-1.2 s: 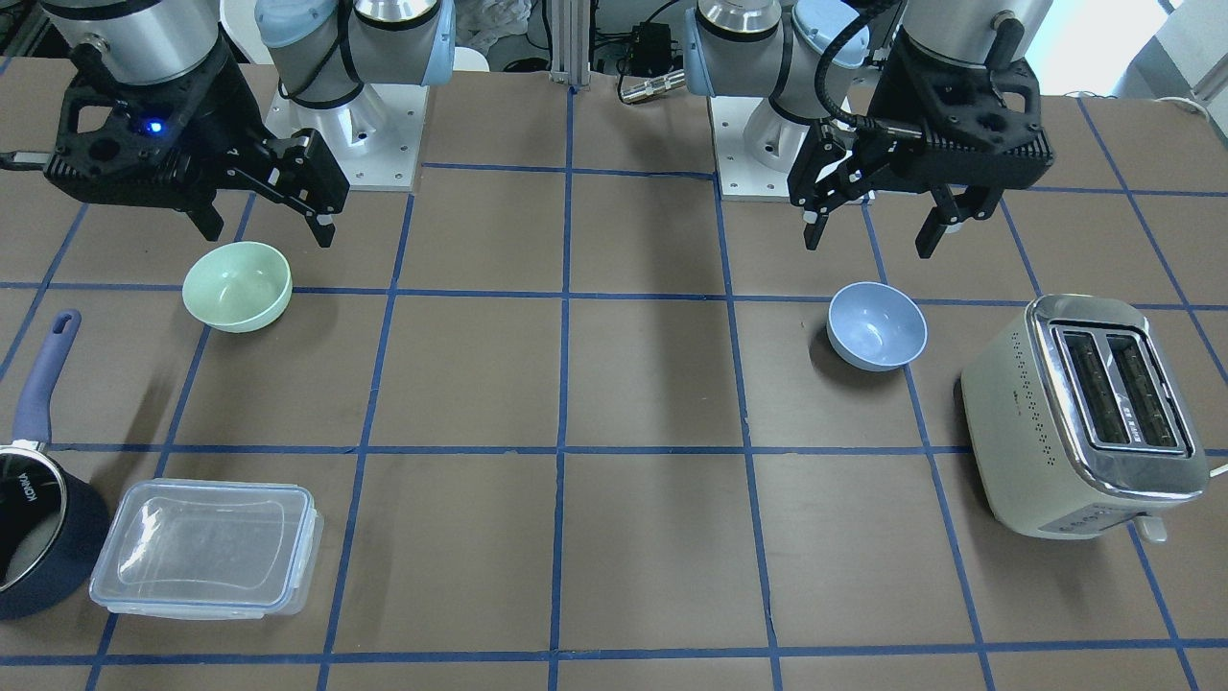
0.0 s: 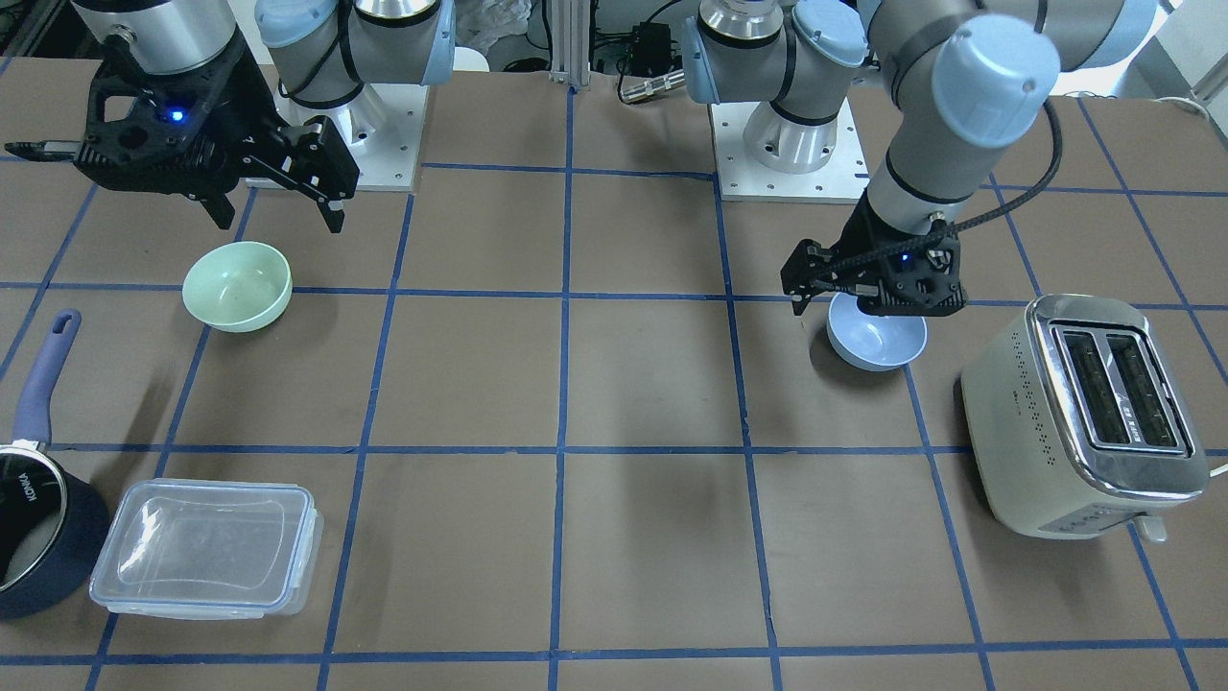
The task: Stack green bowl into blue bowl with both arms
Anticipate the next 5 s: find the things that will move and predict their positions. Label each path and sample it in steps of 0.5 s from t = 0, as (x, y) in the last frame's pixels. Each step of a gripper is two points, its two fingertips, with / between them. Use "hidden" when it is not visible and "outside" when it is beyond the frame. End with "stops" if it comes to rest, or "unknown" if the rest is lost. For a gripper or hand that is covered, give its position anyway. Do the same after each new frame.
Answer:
blue bowl: (877, 326) (877, 326) (861, 331) (817, 344) (773, 357) (685, 372) (590, 387) (575, 389) stops
green bowl: (236, 286) (236, 286) (236, 286) (236, 286) (236, 286) (236, 286) (236, 286) (236, 286) (236, 286) (251, 292) (283, 305)
robot's left gripper: (878, 309)/(803, 309) (864, 327)/(799, 328) (849, 328)/(798, 329) (834, 333)/(829, 333) (733, 353)/(730, 353) (607, 368)/(604, 368) (540, 390)/(537, 390) (597, 407)/(561, 410) (794, 360)/(708, 350) (894, 275)/(798, 254) (903, 254)/(805, 235)
robot's right gripper: (335, 226)/(235, 222) (333, 226)/(232, 222) (330, 225)/(229, 221) (315, 226)/(213, 223) (216, 236)/(111, 239) (107, 230)/(1, 237) (93, 231)/outside (154, 269)/(80, 274) (226, 289)/(159, 289) (212, 285)/(178, 287) (190, 292)/(187, 292)

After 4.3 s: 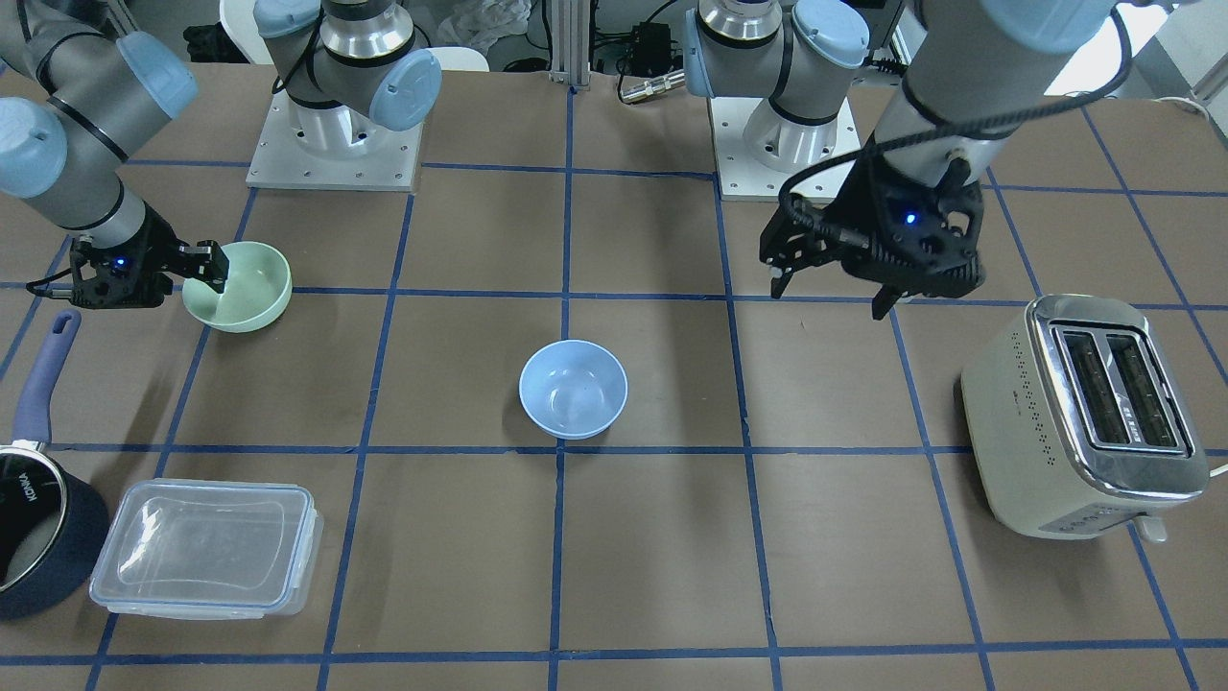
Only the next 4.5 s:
green bowl: (236, 286) (268, 299) (300, 312) (409, 335) (523, 357) (550, 365) (576, 374) stops
robot's left gripper: (869, 313)/(777, 295) (898, 264)/(801, 243) (913, 245)/(815, 231) (918, 239)/(819, 229) stops
robot's right gripper: (225, 286)/(166, 287) (192, 287)/(190, 287) (211, 302)/(208, 302) (361, 331)/(358, 331) (501, 340)/(498, 339) (518, 348)/(515, 348) (527, 360)/(524, 360) (529, 367)/(491, 363) (477, 317)/(392, 314) (351, 213)/(249, 227)

